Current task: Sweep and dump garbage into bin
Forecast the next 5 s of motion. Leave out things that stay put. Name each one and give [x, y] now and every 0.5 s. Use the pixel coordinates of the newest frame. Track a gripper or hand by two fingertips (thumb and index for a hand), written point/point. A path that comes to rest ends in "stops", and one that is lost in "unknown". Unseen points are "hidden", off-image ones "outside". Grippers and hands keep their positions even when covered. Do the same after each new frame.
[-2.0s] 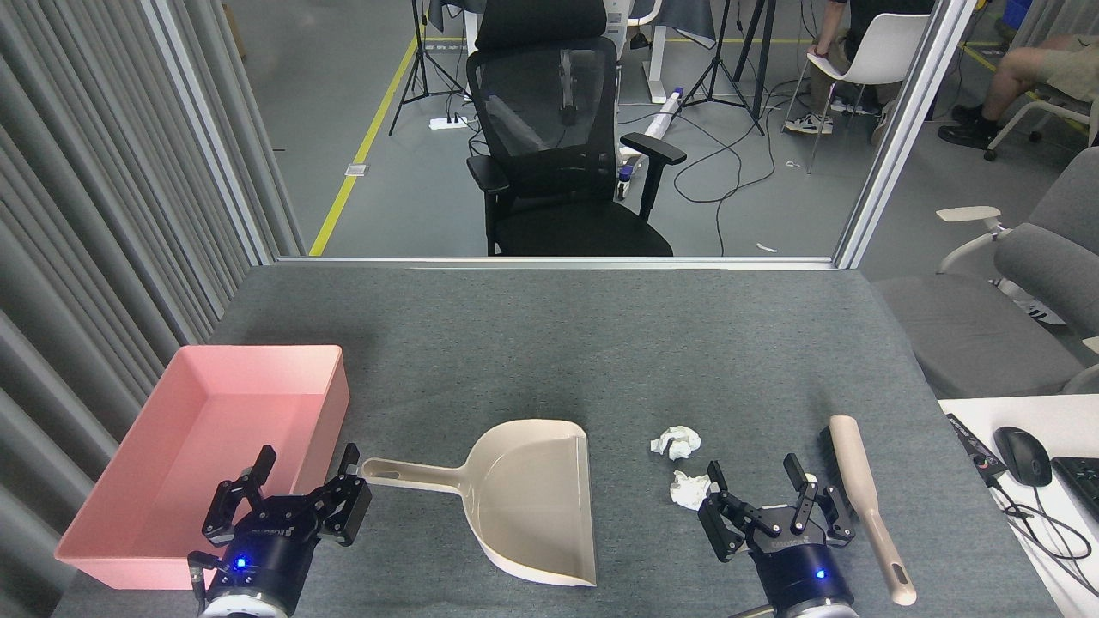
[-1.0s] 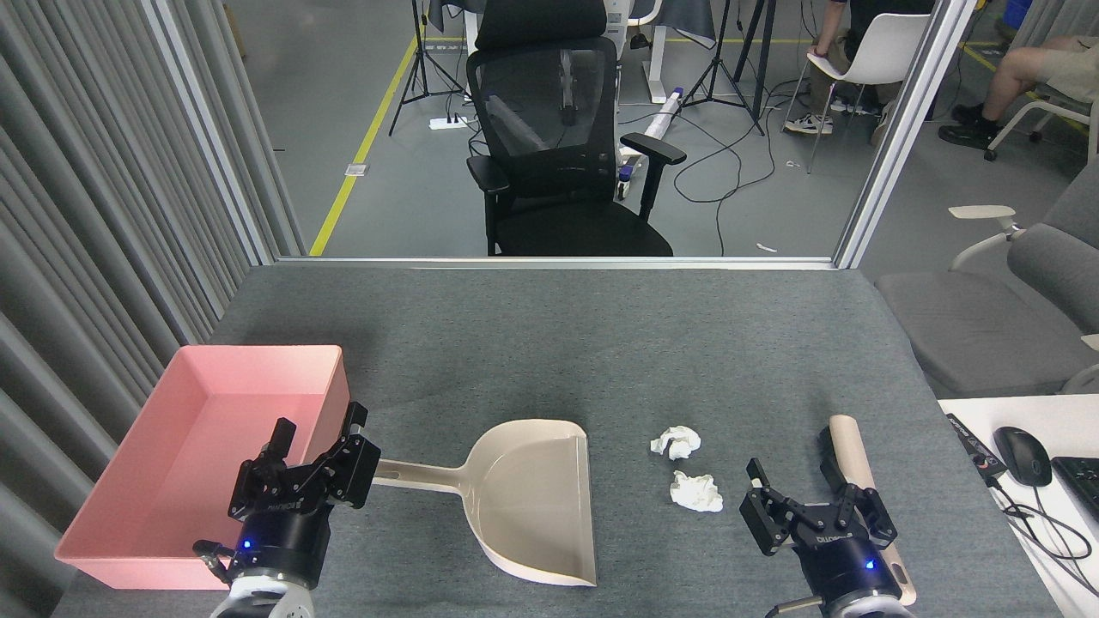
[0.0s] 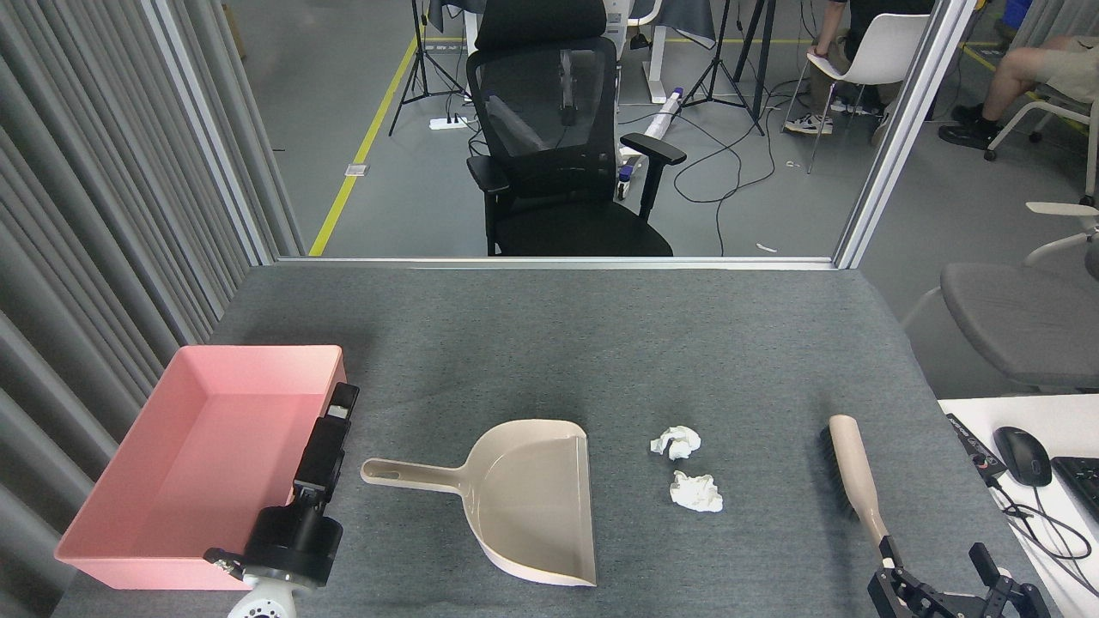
robot's left gripper: [343, 421]/[347, 389] [367, 468]/[373, 433] [368, 471]/[374, 438] [367, 474]/[372, 441] [365, 474]/[371, 440] [369, 490]/[376, 457] [369, 493]/[376, 460] [370, 494]/[377, 461] [372, 510]/[379, 475] [392, 515]/[399, 480] [409, 500]/[417, 463]
robot's right gripper: [976, 544]/[893, 538] [973, 558]/[891, 551] [939, 560]/[862, 554] [928, 559]/[862, 555] [920, 563]/[864, 559] [916, 558]/[864, 555] [906, 555]/[869, 553] [895, 555]/[878, 554] [891, 552]/[885, 551] stops

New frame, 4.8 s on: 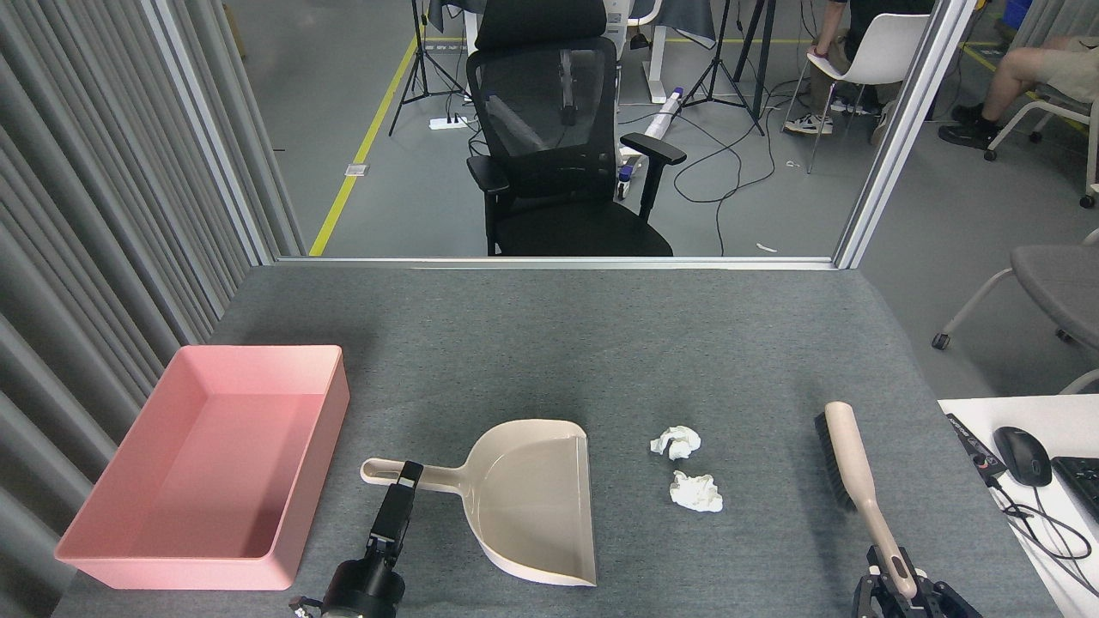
beige hand brush: [860, 488] [858, 488] [855, 488] [853, 487] [853, 485] [848, 484] [814, 482] [718, 473] [648, 492] [614, 451] [664, 518]
crumpled white paper ball: [677, 443] [677, 443] [677, 443] [677, 443] [677, 443] [677, 443] [676, 443] [666, 445] [597, 466] [513, 484] [513, 482]
crumpled white paper ball: [695, 493] [695, 493] [695, 493] [695, 493] [695, 493] [695, 493] [695, 493] [683, 497] [626, 517] [570, 546] [570, 546]
robot's left gripper: [405, 501]/[412, 465] [410, 485]/[417, 447] [409, 484]/[414, 445] [406, 476]/[409, 450] [410, 472]/[411, 459] [406, 455]/[407, 453] stops
robot's right gripper: [891, 548]/[886, 548] [890, 546]/[885, 546] [887, 547]/[881, 546] [885, 546]/[879, 545] [884, 546]/[879, 546] [880, 546]/[874, 545] [842, 541]/[837, 540] [748, 528]/[743, 528] [677, 554]/[671, 554] [653, 520]/[648, 520] [702, 601]/[696, 602]

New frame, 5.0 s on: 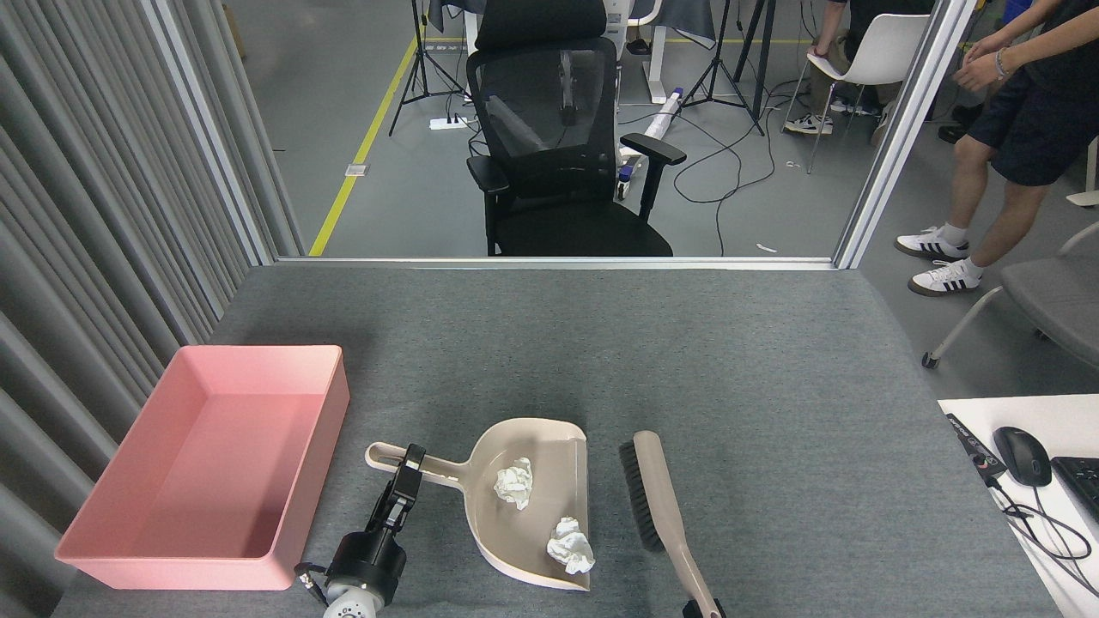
beige dustpan: [512, 494] [512, 494] [510, 493] [502, 476] [491, 448] [433, 418] [290, 391] [154, 400] [104, 389] [70, 344] [240, 338]
beige hand brush: [665, 518] [594, 511] [712, 500] [760, 511] stops
crumpled white paper ball: [513, 482] [513, 482] [513, 481] [506, 464] [496, 436] [440, 407] [302, 381] [168, 391] [145, 389] [228, 412] [259, 424]
crumpled white paper ball: [570, 546] [547, 541] [550, 538] [547, 518] [538, 491] [483, 458] [345, 428] [213, 439] [173, 439] [222, 462] [242, 474]
human hand on the left: [967, 57]/[962, 67] [911, 67]/[903, 74] [893, 59]/[882, 64] [890, 67]/[879, 73] [884, 77]/[874, 84] [890, 81]/[880, 89] [895, 79]/[885, 87] [897, 81]/[887, 87] [897, 86]/[887, 93] [867, 108]/[857, 116] [810, 118]/[799, 128]
robot's left gripper: [415, 454]/[416, 452] [413, 454]/[415, 452] [414, 450]/[415, 447] [399, 443]/[400, 440] [387, 411]/[388, 408] [337, 382]/[337, 379] [155, 373]/[155, 369] outside outside outside [61, 270]/[60, 266]
robot's right gripper: [702, 601]/[696, 601] [620, 594]/[614, 595] [755, 569]/[748, 570] [829, 575]/[776, 579] [857, 577]/[786, 579] [857, 563]/[786, 566] [858, 546]/[787, 550] [859, 544]/[787, 548] [859, 543]/[788, 548] [855, 538]/[784, 542] [856, 533]/[785, 537]

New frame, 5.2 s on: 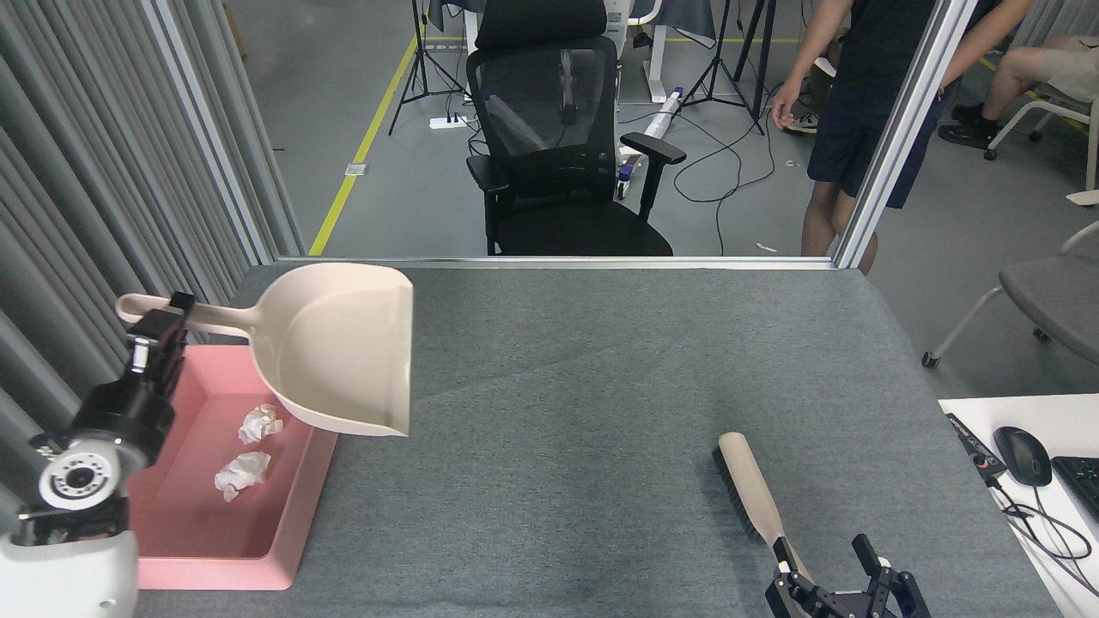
beige dustpan: [318, 342] [442, 392] [485, 441] [501, 468] [505, 469] stops
human hand on the left: [790, 118]/[780, 129] [791, 126]/[783, 136] [747, 141]/[737, 152] [764, 158]/[757, 170] [764, 119]/[754, 128] [766, 113]/[755, 121] [760, 97]/[748, 105] [759, 109]/[748, 117] [735, 137]/[725, 148] [755, 189]/[747, 203] [659, 232]/[652, 244]
robot's left gripper: [186, 306]/[186, 302] [343, 370]/[343, 366] [379, 417]/[380, 412] [397, 444]/[398, 439] [398, 456]/[399, 426] [402, 481]/[407, 442] [368, 497]/[375, 460] [328, 502]/[360, 479] [304, 440]/[370, 437] [224, 444]/[301, 439] [227, 474]/[303, 465]
robot's right gripper: [856, 533]/[785, 537] [854, 534]/[783, 537] [853, 535]/[782, 537] [856, 534]/[785, 537] [858, 534]/[787, 537] [860, 533]/[789, 537] [859, 525]/[788, 528] [806, 447]/[737, 452] [772, 445]/[701, 450] [736, 406]/[663, 410] [727, 410]/[654, 417]

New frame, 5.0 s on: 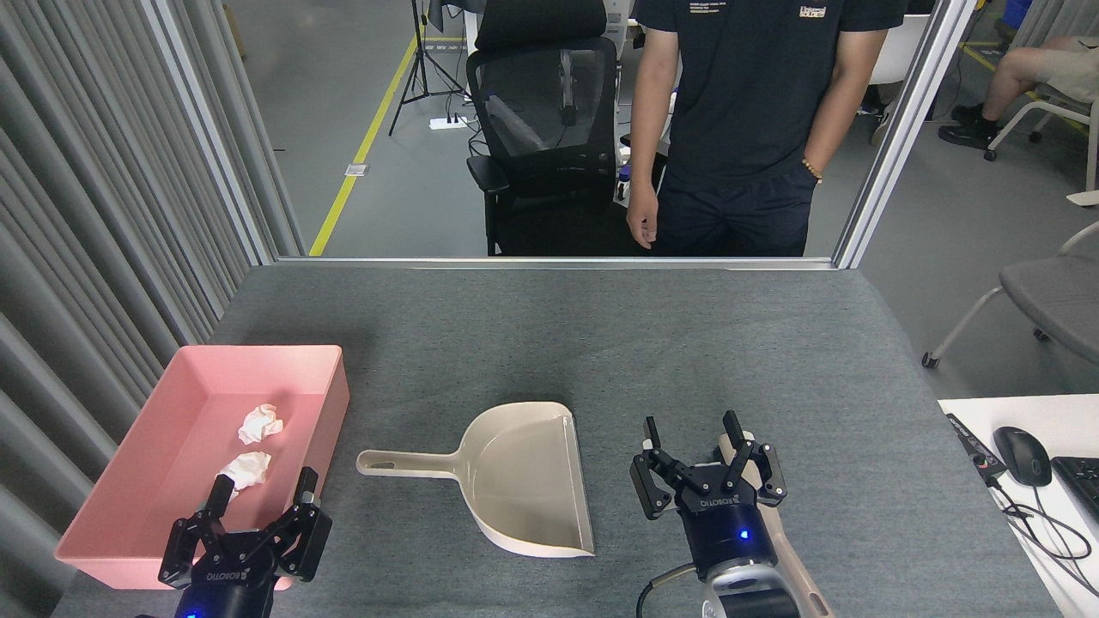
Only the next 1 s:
human hand on the left: [653, 235]/[646, 247] [576, 216]/[564, 228] [418, 228]/[408, 242]
robot's left gripper: [227, 474]/[303, 466] [226, 473]/[302, 465] [241, 433]/[316, 426]
robot's right gripper: [727, 412]/[655, 418] [749, 464]/[674, 468] [756, 452]/[681, 454]

